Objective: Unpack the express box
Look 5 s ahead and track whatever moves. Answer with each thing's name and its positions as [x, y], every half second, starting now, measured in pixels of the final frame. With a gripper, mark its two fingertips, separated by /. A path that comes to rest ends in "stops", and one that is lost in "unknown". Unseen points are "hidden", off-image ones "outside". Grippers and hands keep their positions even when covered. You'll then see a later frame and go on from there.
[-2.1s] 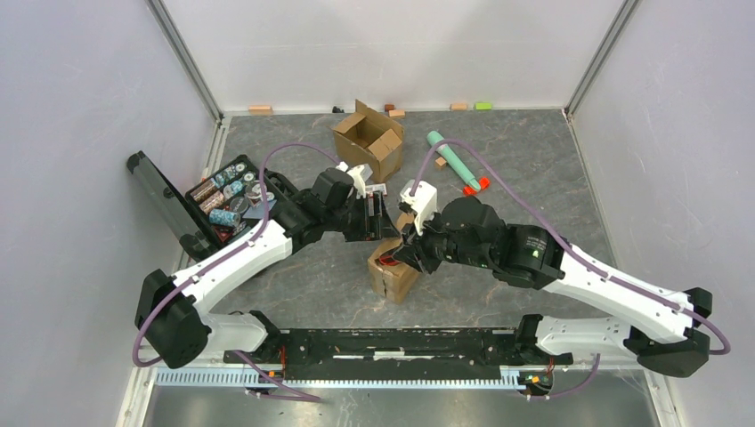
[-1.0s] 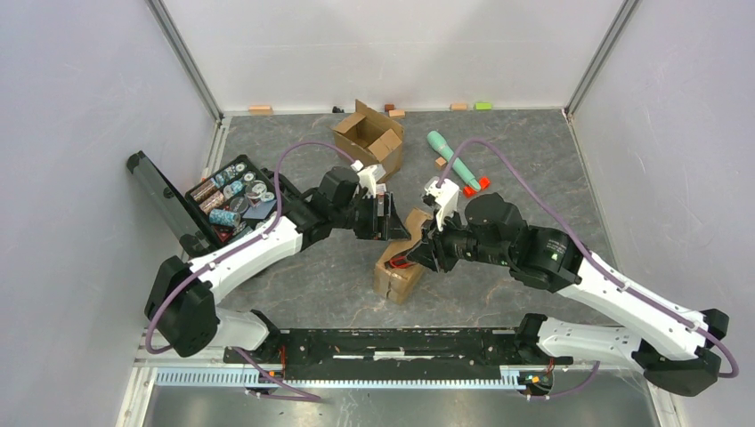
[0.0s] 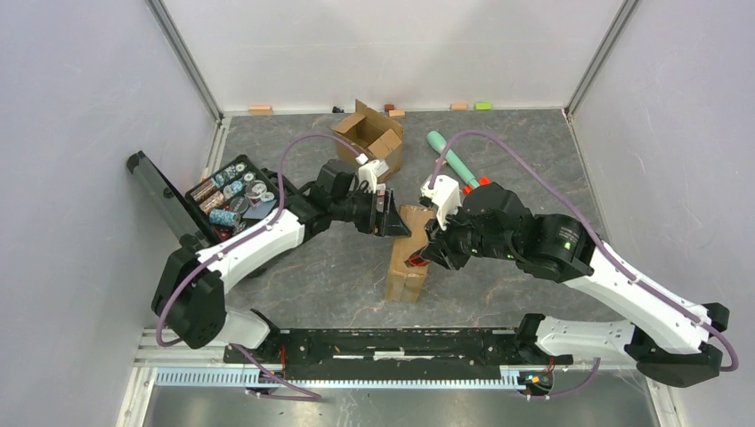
taped cardboard express box: [409, 254] [412, 254] [413, 250] [411, 251] [411, 251] [412, 250] [414, 249] [417, 248] [419, 246] stops
red utility knife: [425, 254] [432, 252] [426, 252] [416, 246] [417, 246] [417, 247] [420, 247] [424, 246] [428, 246] [436, 249] [441, 249]
robot's left gripper: [393, 229]/[410, 233] [397, 228]/[413, 233] [404, 223]/[420, 226] [412, 219]/[427, 223] [394, 212]/[415, 217] [368, 234]/[389, 239] [368, 239]/[388, 245] [370, 240]/[390, 245] [378, 236]/[396, 241] [382, 235]/[399, 239] [382, 230]/[399, 234]
robot's right gripper: [424, 250]/[428, 245] [430, 250]/[433, 244] [424, 251]/[427, 245] [412, 243]/[416, 238] [415, 239]/[419, 235] [417, 239]/[421, 235] [421, 240]/[426, 237] [423, 242]/[427, 238] [426, 241]/[430, 237] [429, 240]/[434, 235] [439, 247]/[443, 242]

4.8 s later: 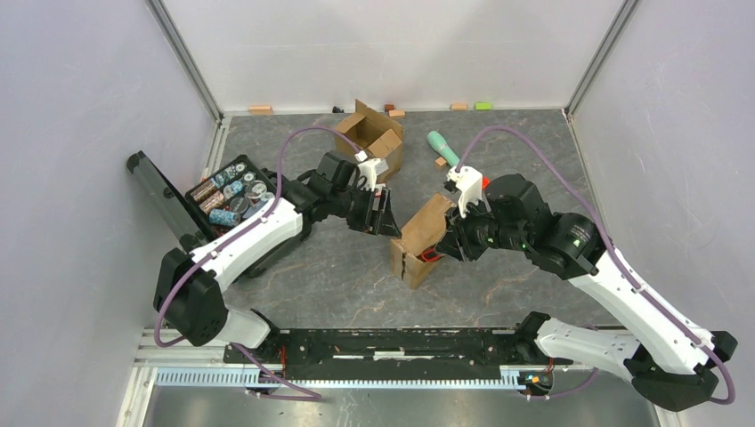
red utility knife: [440, 250] [439, 247] [428, 237] [425, 234] [424, 234] [427, 237] [431, 245] [430, 244] [425, 235] stops
robot's right gripper: [438, 246]/[442, 242] [439, 242]/[443, 237] [425, 230]/[430, 227] [423, 226]/[428, 223] [422, 229]/[426, 225] [426, 234]/[431, 230] [429, 239]/[433, 235] [433, 245]/[438, 240] [423, 229]/[427, 225] stops

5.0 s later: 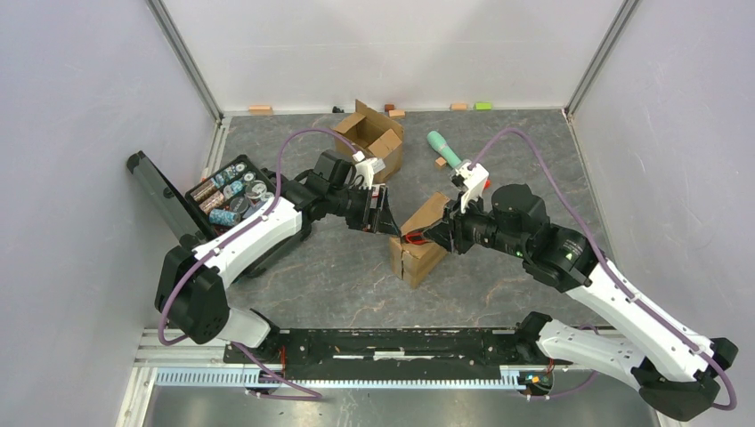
taped cardboard express box: [421, 241] [421, 241] [421, 241] [421, 241] [421, 241] [423, 241] [425, 242] [418, 238] [407, 232] [404, 240] [406, 254]
red utility knife: [427, 235] [426, 239] [420, 243] [422, 244] [423, 244] hidden hidden hidden [449, 229] [434, 228] [416, 231]
robot's left gripper: [382, 230]/[398, 233] [382, 230]/[398, 233] [382, 231]/[398, 234] [382, 230]/[398, 233] [379, 228]/[396, 230] [338, 254]/[359, 252] [367, 228]/[388, 229] [377, 226]/[392, 226] [369, 223]/[375, 222] [361, 223]/[371, 222] [368, 236]/[379, 236]
robot's right gripper: [426, 230]/[430, 226] [425, 235]/[429, 231] [417, 238]/[421, 234] [411, 236]/[416, 232] [421, 239]/[426, 235] [446, 219]/[453, 215] [485, 243]/[492, 241] [468, 245]/[474, 244] [449, 222]/[455, 220] [434, 211]/[440, 209] [403, 215]/[409, 212]

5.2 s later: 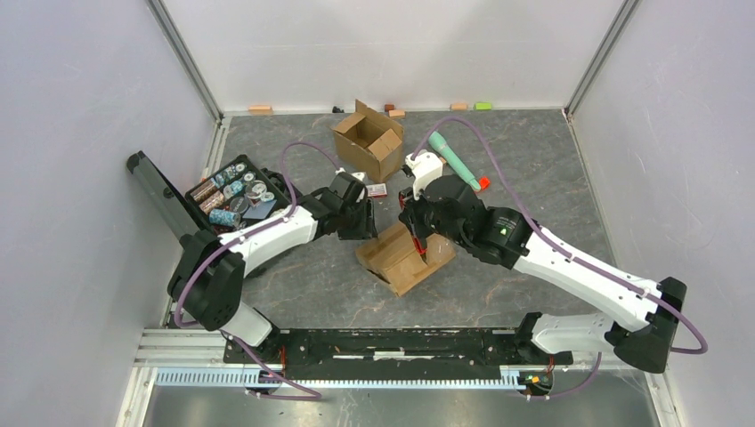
taped cardboard express box: [406, 256] [401, 250] [398, 245] [390, 233] [380, 218] [375, 216] [370, 215] [366, 214] [363, 213] [369, 216] [382, 224]
red utility knife: [413, 231] [404, 222] [396, 215] [398, 204] [401, 192] [404, 201] [408, 210] [411, 220] [416, 228] [424, 233] [434, 240]
robot's left gripper: [364, 237]/[377, 236] [349, 228]/[364, 225] [362, 215]/[381, 219] [371, 231]/[389, 239] [357, 230]/[372, 230] [345, 199]/[367, 197] [351, 195]/[371, 194] [340, 196]/[361, 192] [327, 195]/[350, 191] [338, 197]/[352, 193] [354, 207]/[366, 202]
robot's right gripper: [403, 213]/[408, 210] [387, 202]/[393, 199] [378, 197]/[383, 194] [378, 196]/[383, 194] [386, 176]/[392, 174] [426, 196]/[432, 195] [421, 225]/[426, 225] [409, 213]/[414, 212] [406, 213]/[411, 212] [410, 220]/[415, 219] [422, 225]/[427, 224]

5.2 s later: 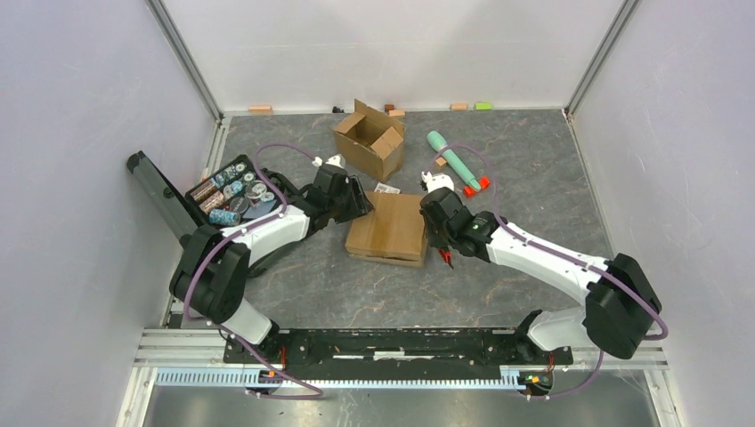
red utility knife: [439, 243] [430, 236] [410, 224] [393, 221] [393, 218] [400, 206] [400, 185] [399, 171] [402, 168] [404, 166] [401, 178]
robot's left gripper: [359, 214]/[374, 209] [348, 219]/[371, 212] [335, 213]/[360, 207] [340, 235]/[364, 231] [345, 222]/[370, 219] [340, 214]/[365, 211] [358, 174]/[378, 173] [393, 174]/[404, 174] [406, 178]/[410, 178] [415, 187]/[416, 187] [402, 202]/[402, 204]
robot's right gripper: [428, 234]/[434, 232] [423, 237]/[428, 234] [399, 209]/[405, 207] [366, 204]/[371, 202] [384, 200]/[390, 199] [385, 197]/[390, 195] [390, 154]/[394, 154] [394, 145]/[396, 147] [399, 140]/[400, 142] [399, 140]/[401, 142] [399, 158]/[416, 151]

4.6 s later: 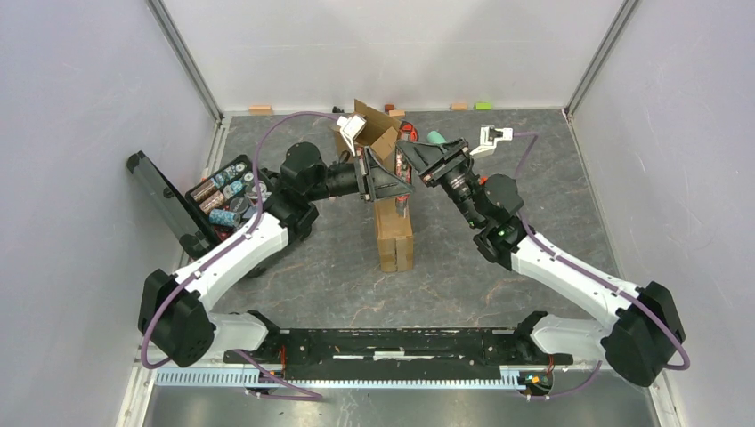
taped cardboard express box: [394, 225] [394, 225] [394, 225] [394, 225] [394, 225] [394, 230] [393, 238] [392, 250] stops
red utility knife: [405, 166] [400, 180] [411, 189] [415, 192] [434, 189] [439, 201] [434, 220] [432, 232] [426, 231] [399, 233] [390, 242]
robot's left gripper: [413, 188]/[414, 188] [402, 207]/[402, 209] [413, 214]/[412, 216] [414, 219]/[413, 221] [402, 192]/[412, 203] [360, 171]/[387, 173] [379, 183]/[402, 186] [395, 200]/[418, 204] [377, 182]/[401, 186] [365, 224]/[386, 230] [367, 229]/[387, 233]
robot's right gripper: [399, 140]/[403, 144] [396, 162]/[412, 152] [392, 187]/[397, 179] [397, 189]/[399, 185] [416, 176]/[420, 174] [442, 186]/[448, 184] [416, 211]/[421, 208] [418, 226]/[423, 223] [418, 215]/[423, 210] [379, 225]/[382, 219] [370, 237]/[374, 232]

